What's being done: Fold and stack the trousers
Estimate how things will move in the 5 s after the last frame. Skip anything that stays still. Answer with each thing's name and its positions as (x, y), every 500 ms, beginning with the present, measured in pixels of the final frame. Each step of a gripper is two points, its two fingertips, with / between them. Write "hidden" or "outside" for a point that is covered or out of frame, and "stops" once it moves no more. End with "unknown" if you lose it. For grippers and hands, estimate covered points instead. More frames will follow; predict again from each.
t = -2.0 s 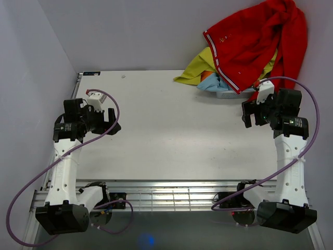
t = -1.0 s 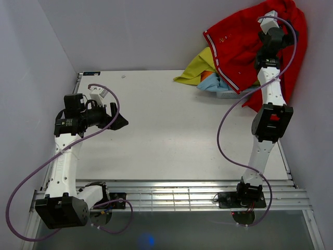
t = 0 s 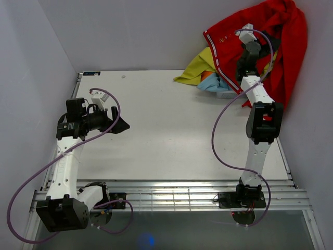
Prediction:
red trousers: (263, 50) (263, 51) (263, 51) (263, 51) (263, 51) (262, 51) (262, 51) (263, 51) (260, 52) (246, 54) (208, 73)
robot's left gripper: (117, 124)/(129, 126) (118, 125)/(130, 127) (119, 125)/(131, 128) (121, 126)/(132, 128) (122, 126)/(132, 128) (123, 126)/(133, 128) (124, 126)/(133, 128) (124, 126)/(133, 128) (124, 126)/(133, 128) (123, 123)/(132, 123) (106, 101)/(113, 97)
robot's right gripper: (267, 47)/(281, 40) (279, 57)/(297, 55) (280, 66)/(296, 66) (274, 58)/(292, 59) (271, 56)/(289, 57) (263, 53)/(280, 53) (275, 47)/(291, 47) (291, 58)/(305, 60) (291, 63)/(291, 63) (260, 37)/(260, 37) (146, 46)/(146, 46)

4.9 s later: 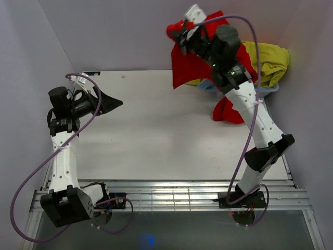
red trousers: (213, 63) (187, 110) (198, 135) (203, 139) (202, 138) (170, 113) (152, 121) (146, 122) (146, 122) (146, 123) (150, 125)
robot's left gripper: (114, 104)/(122, 102) (96, 94)/(104, 95) (133, 97)/(142, 99) (151, 109)/(161, 114) (151, 122)/(151, 122) (107, 109)/(107, 109) (101, 119)/(101, 119) (89, 121)/(89, 121) stops
robot's right gripper: (172, 29)/(172, 29) (158, 77)/(158, 77) (221, 121)/(221, 121) (227, 138)/(227, 138) (221, 125)/(221, 125) (202, 107)/(202, 107) (207, 149)/(204, 132) (221, 139)/(222, 123) (229, 151)/(233, 142) (234, 153)/(234, 153) (258, 117)/(258, 117)

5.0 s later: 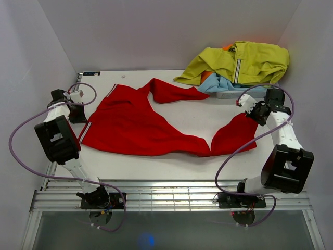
red trousers: (151, 125) (146, 124) (144, 125) (145, 127) (150, 130) (152, 131) (153, 131) (153, 131) (150, 135) (140, 141) (140, 141)
robot's left gripper: (87, 122)/(87, 122) (82, 122)/(82, 122) (79, 124)/(79, 124) (72, 124)/(80, 122) (69, 121)/(82, 121) (80, 144)/(91, 144) (59, 163)/(70, 162) (81, 128)/(93, 130) (82, 141)/(85, 142) (66, 139)/(75, 142) (97, 89)/(106, 91)
robot's right gripper: (258, 119)/(258, 119) (275, 95)/(275, 95) (263, 143)/(263, 143) (272, 153)/(281, 144) (283, 146)/(291, 138) (251, 157)/(255, 154) (261, 162)/(267, 156) (249, 149)/(254, 145) (245, 148)/(250, 144) (241, 143)/(246, 140) (224, 107)/(229, 104)

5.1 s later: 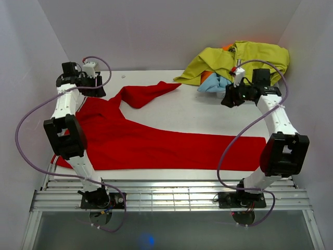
red trousers: (140, 141) (140, 142) (140, 143) (140, 143) (141, 143) (143, 142) (146, 142) (147, 144) (147, 142) (148, 144) (151, 142)
robot's left gripper: (97, 92)/(106, 94) (90, 117)/(103, 114) (90, 121)/(102, 119) (87, 118)/(100, 116) (81, 126)/(93, 122) (80, 125)/(92, 121) (77, 125)/(90, 122) stops
robot's right gripper: (221, 103)/(226, 100) (172, 92)/(175, 82) (174, 86)/(177, 75) (169, 84)/(169, 84) (181, 79)/(181, 79) (229, 86)/(229, 86) (259, 104)/(259, 104) (250, 119)/(250, 119) (253, 98)/(253, 98) (252, 120)/(252, 120) (252, 108)/(252, 108)

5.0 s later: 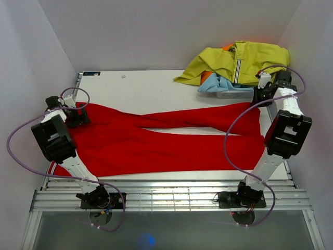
robot's left gripper: (76, 126)/(90, 122) (77, 126)/(90, 122) (77, 126)/(90, 122) (78, 126)/(90, 122) (78, 126)/(90, 122) (78, 126)/(91, 123) (78, 126)/(91, 123) (78, 124)/(91, 120) (106, 105)/(117, 110) (158, 105)/(161, 117) (171, 109)/(172, 119)
robot's right gripper: (252, 106)/(252, 106) (253, 105)/(269, 101) (253, 128)/(257, 121) (244, 135)/(247, 128) (246, 129)/(246, 129) (256, 125)/(256, 125) (257, 109)/(257, 109) (248, 111)/(258, 105) (250, 108)/(253, 105) (240, 122)/(242, 121) (239, 124)/(242, 123)

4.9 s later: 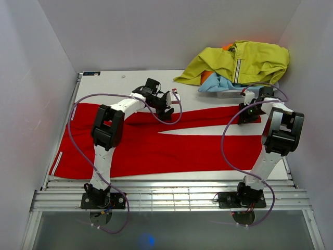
red trousers: (148, 142) (148, 142) (148, 142) (148, 142) (149, 141) (152, 137) (156, 137) (157, 137) (157, 138) (156, 144) (156, 144)
robot's left gripper: (170, 109)/(172, 120) (171, 115)/(171, 115) (168, 110)/(169, 116) (168, 115)/(168, 115) (167, 113)/(167, 113) (160, 95)/(160, 95) (137, 86)/(146, 93) (89, 90)/(99, 95) (101, 112)/(106, 115) (95, 107)/(101, 112) (90, 90)/(98, 98)
robot's right gripper: (239, 124)/(241, 123) (240, 124)/(243, 123) (244, 124)/(247, 123) (239, 118)/(242, 118) (241, 117)/(242, 118) (243, 118)/(244, 118) (252, 123)/(255, 123) (252, 101)/(260, 97) (242, 126)/(244, 125) (246, 121)/(252, 115) (249, 113)/(252, 105)

